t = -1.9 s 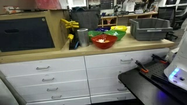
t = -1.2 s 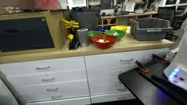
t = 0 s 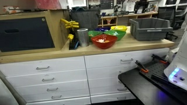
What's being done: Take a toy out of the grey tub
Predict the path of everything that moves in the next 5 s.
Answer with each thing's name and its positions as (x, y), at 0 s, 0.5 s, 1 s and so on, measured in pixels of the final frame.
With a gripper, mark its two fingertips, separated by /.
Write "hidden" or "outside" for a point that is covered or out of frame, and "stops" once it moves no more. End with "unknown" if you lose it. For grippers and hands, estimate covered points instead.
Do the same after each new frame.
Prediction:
gripper: (142, 13)/(136, 13) (147, 15)/(141, 16) (143, 20)/(137, 21) (146, 22)/(140, 23) (147, 24)/(141, 25) (145, 24)/(139, 25) (142, 27)/(136, 28) (141, 30)/(136, 32) (137, 32)/(135, 33) (137, 32)/(137, 32) (142, 26)/(142, 26)

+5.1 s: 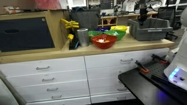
gripper: (142, 26)/(142, 26) (142, 28)/(140, 29) (138, 31)/(134, 33) (134, 32)/(133, 33) (133, 33)/(133, 33) (133, 31)/(133, 31) (134, 27)/(134, 27) (136, 28)/(134, 30) (136, 27)/(132, 31) (136, 30)/(132, 33) (133, 32)/(132, 33)

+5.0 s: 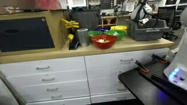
small toy: hidden hidden hidden (131, 17) (126, 14) (120, 19) (114, 22) (113, 21) (108, 23) (105, 24) (103, 28)
gripper: (133, 32)/(132, 33) (132, 31)/(132, 31) (134, 24)/(134, 24) (133, 20)/(133, 20) (127, 17)/(127, 17) (121, 22)/(121, 22) (116, 25)/(116, 25) (113, 25)/(113, 25) (108, 27)/(108, 27) (106, 26)/(105, 26) (108, 25)/(104, 24)

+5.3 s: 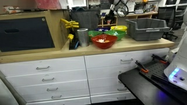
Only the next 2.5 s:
gripper: (110, 24)/(106, 24) (118, 22)/(112, 21) (125, 18)/(119, 18) (131, 17)/(123, 17) (139, 15)/(130, 15) (146, 13)/(137, 13)

